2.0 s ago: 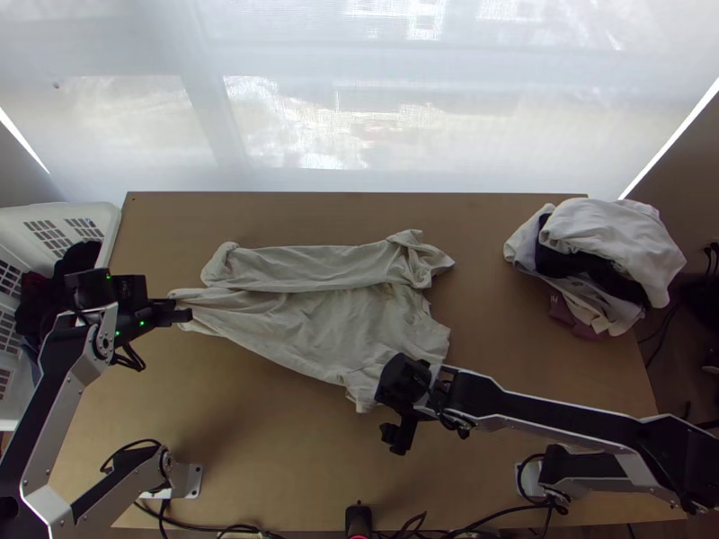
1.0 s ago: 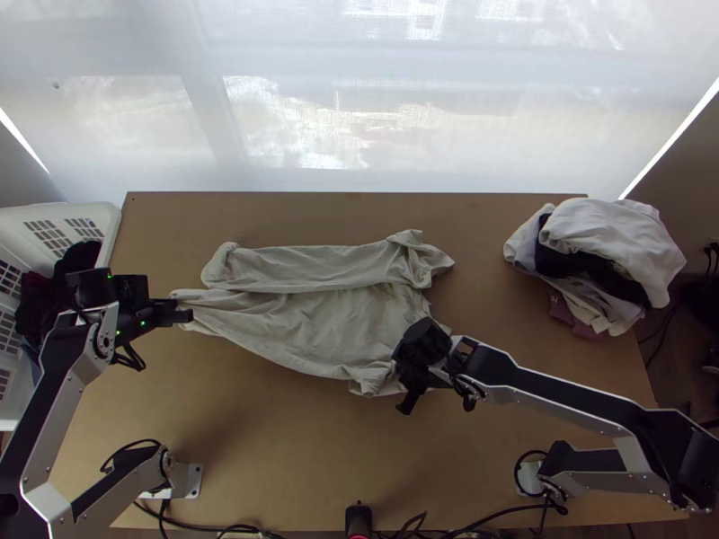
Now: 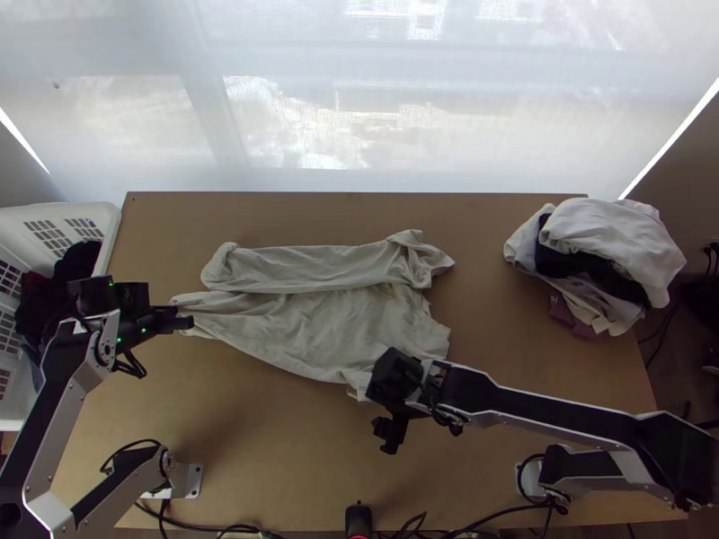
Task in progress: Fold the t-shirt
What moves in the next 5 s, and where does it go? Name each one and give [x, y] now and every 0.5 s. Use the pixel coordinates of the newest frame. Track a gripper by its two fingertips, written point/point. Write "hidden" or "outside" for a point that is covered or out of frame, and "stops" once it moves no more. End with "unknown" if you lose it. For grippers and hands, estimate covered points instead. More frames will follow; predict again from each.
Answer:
robot's left gripper: [178, 310]/[178, 310] [175, 310]/[175, 310] [178, 314]/[178, 314] [180, 316]/[180, 316] [181, 316]/[181, 316] [182, 320]/[182, 320] [182, 319]/[182, 319] [182, 315]/[182, 315] [179, 312]/[179, 312] [171, 317]/[171, 317] [165, 337]/[165, 337]
robot's right gripper: [370, 426]/[380, 395] [355, 410]/[367, 382] [364, 373]/[379, 348] [366, 361]/[386, 331] [354, 396]/[368, 359] [349, 399]/[358, 360] [349, 391]/[356, 362] [358, 369]/[358, 368] [396, 334]/[396, 334] [436, 311]/[436, 311] [469, 317]/[469, 317]

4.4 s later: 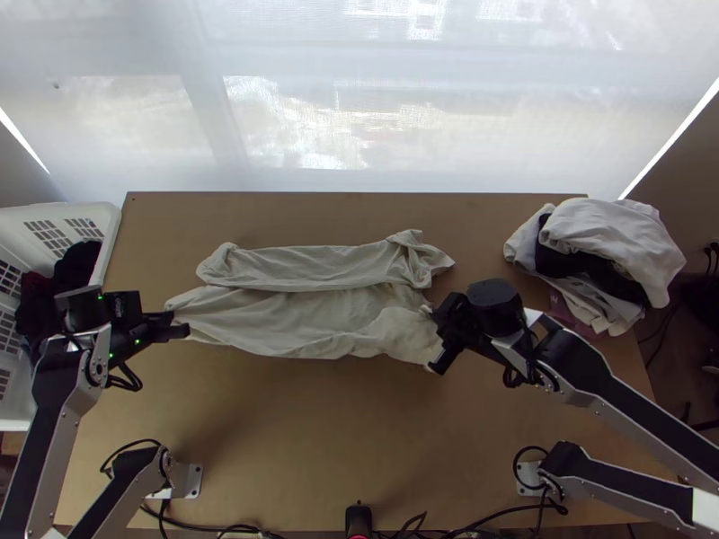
beige t-shirt: [329, 302] [331, 310] [334, 317] [335, 322] [335, 325] [343, 320] [342, 316] stops
robot's left gripper: [174, 315]/[174, 315] [166, 332]/[166, 332] [160, 356]/[160, 356] [163, 369]/[163, 369] [172, 349]/[172, 349] [174, 325]/[174, 325] [176, 321]/[176, 321] [178, 309]/[178, 309] [191, 310]/[191, 310] [180, 309]/[205, 313] [186, 330]/[217, 335]
robot's right gripper: [428, 314]/[428, 314] [464, 316]/[464, 316] [488, 323]/[488, 323] [498, 326]/[498, 326] [459, 291]/[459, 291] [440, 243]/[440, 243] [425, 229]/[425, 229] [418, 223]/[418, 223] [420, 235]/[420, 235] [414, 246]/[443, 222] [388, 275]/[416, 244]

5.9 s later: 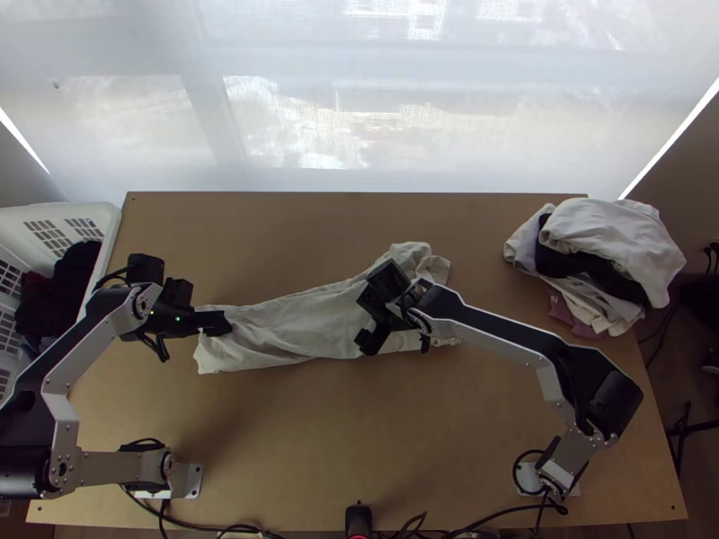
beige t-shirt: [345, 313] [345, 311] [342, 307] [349, 303] [356, 300] [383, 298] [398, 300] stops
robot's left gripper: [203, 332]/[233, 331] [219, 332]/[226, 332] [224, 302]/[225, 302] [257, 273]/[258, 274] [290, 266]/[291, 267] [344, 260]/[346, 260] [405, 265]/[406, 266] [417, 283]/[425, 290] [361, 271]/[387, 290] [330, 309]/[354, 328] [329, 319]/[353, 338]
robot's right gripper: [354, 336]/[376, 305] [357, 333]/[378, 304] [356, 336]/[378, 307] [357, 337]/[379, 308] [374, 303]/[402, 275] [442, 265]/[478, 245] [454, 271]/[492, 250] [452, 273]/[490, 252] [439, 278]/[474, 254] [376, 296]/[403, 267] [412, 320]/[439, 295]

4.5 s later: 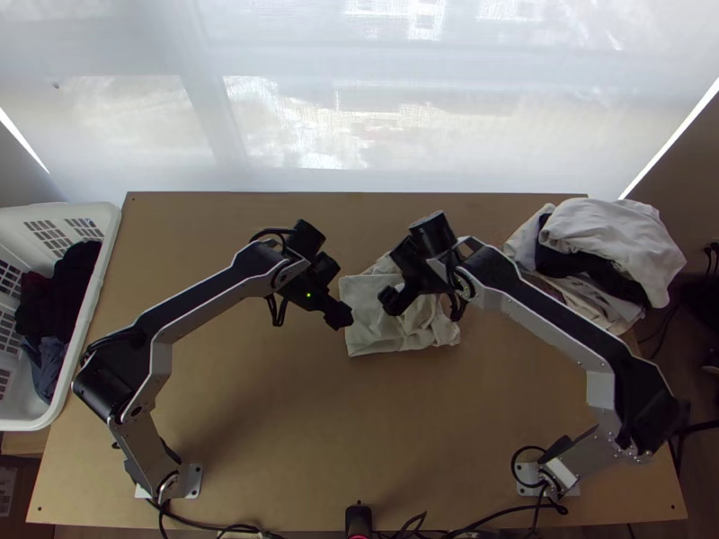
robot's left gripper: [330, 309]/[354, 328] [329, 319]/[353, 338] [341, 297]/[366, 316] [379, 300]/[403, 320] [324, 291]/[348, 306] [329, 280]/[354, 296] [332, 292]/[357, 308] [324, 282]/[350, 299] [263, 279]/[292, 291] [222, 303]/[254, 310] [213, 309]/[245, 315]
robot's right gripper: [376, 296]/[403, 267] [412, 320]/[439, 295] [424, 313]/[454, 290] [432, 308]/[465, 288] [434, 307]/[467, 288] [409, 297]/[439, 275] [425, 321]/[454, 301] [416, 305]/[447, 279] [388, 343]/[411, 308] [379, 352]/[395, 314] [377, 353]/[389, 316]

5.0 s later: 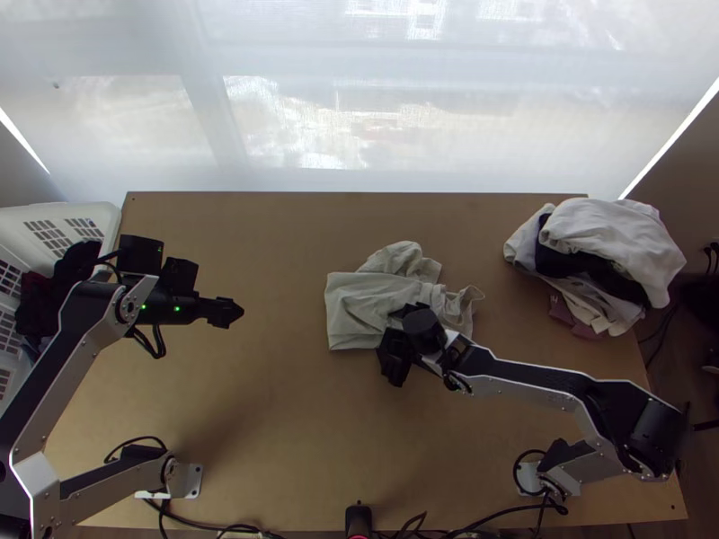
beige t-shirt: [397, 300] [399, 295] [430, 271] [462, 246] [557, 225] [653, 204] [657, 214] [611, 230] stops
robot's left gripper: [213, 309]/[245, 315] [211, 311]/[243, 317] [204, 315]/[236, 319] [196, 322]/[229, 325] [193, 337]/[226, 340] [192, 346]/[226, 349] [189, 350]/[222, 353] [182, 357]/[216, 359] [183, 362]/[217, 363] [183, 366]/[216, 367] [180, 370]/[214, 370]
robot's right gripper: [377, 353]/[389, 316] [383, 320]/[389, 307] [402, 272]/[404, 269] [459, 209]/[463, 206] [609, 156]/[614, 155] outside [676, 168]/[681, 168] [599, 224]/[603, 224] [594, 223]/[635, 224] [589, 177]/[632, 180] [552, 234]/[588, 236]

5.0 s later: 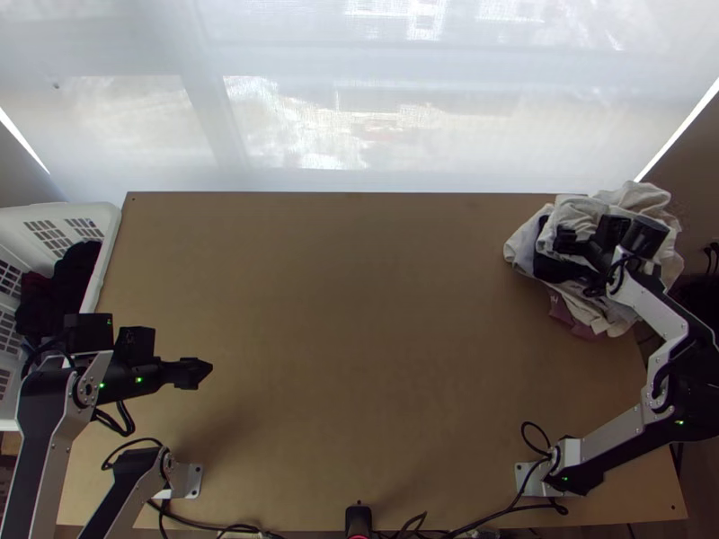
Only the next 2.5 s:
robot's left gripper: [180, 370]/[214, 370] [177, 367]/[211, 368] [164, 362]/[200, 362] [142, 353]/[182, 350] [115, 324]/[161, 324] [152, 335]/[193, 341]
robot's right gripper: [552, 234]/[588, 236] [569, 226]/[607, 231] [559, 182]/[601, 185] [506, 261]/[550, 259] [504, 315]/[546, 314] [534, 327]/[575, 335]

